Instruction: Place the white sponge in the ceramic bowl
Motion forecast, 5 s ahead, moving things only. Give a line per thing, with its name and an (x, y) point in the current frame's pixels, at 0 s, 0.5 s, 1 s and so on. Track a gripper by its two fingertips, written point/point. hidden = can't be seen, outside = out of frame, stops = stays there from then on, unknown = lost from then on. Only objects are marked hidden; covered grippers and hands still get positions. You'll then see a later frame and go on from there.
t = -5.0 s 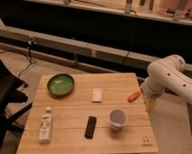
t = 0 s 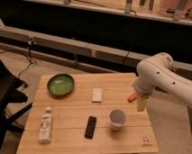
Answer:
robot's right gripper: (139, 110)/(133, 89) (137, 110)/(132, 89) (135, 110)/(129, 89) (133, 110)/(127, 89) (131, 110)/(124, 89) (129, 110)/(122, 89) (127, 110)/(119, 89) (122, 109)/(114, 89) (120, 108)/(111, 89) (116, 107)/(105, 88) (113, 107)/(102, 88)

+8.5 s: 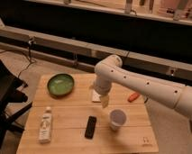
robot's right gripper: (104, 107)/(92, 91) (102, 108)/(90, 91) (101, 108)/(89, 92) (100, 110)/(88, 94) (100, 111)/(88, 95) (100, 113)/(88, 97) (100, 114)/(89, 99) (101, 116)/(89, 100) (101, 116)/(90, 101) (102, 113)/(91, 98) (102, 108)/(91, 93)

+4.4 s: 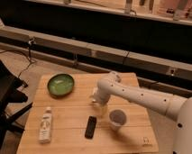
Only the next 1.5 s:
robot's right gripper: (102, 114)/(91, 98) (102, 109)/(91, 94) (101, 103)/(91, 89) (102, 100)/(92, 86)

